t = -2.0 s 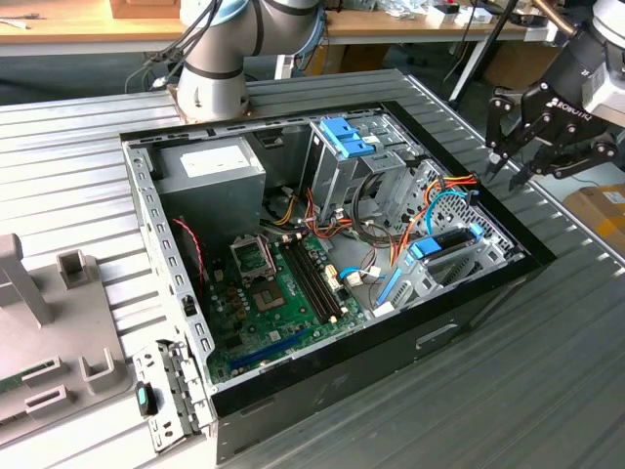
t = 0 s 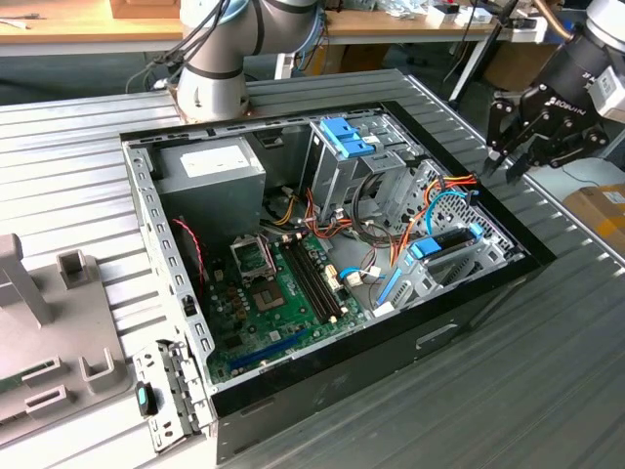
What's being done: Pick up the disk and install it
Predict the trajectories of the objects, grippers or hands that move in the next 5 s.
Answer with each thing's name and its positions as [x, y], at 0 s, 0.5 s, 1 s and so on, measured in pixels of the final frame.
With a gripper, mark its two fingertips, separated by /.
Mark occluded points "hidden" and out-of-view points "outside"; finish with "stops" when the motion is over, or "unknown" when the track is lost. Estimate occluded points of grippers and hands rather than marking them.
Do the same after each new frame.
gripper: [492, 170]/[514, 176] [491, 174]/[513, 180] [491, 174]/[512, 180] [488, 178]/[508, 184] [486, 177]/[507, 183] [480, 177]/[500, 183] [476, 176]/[496, 182] stops

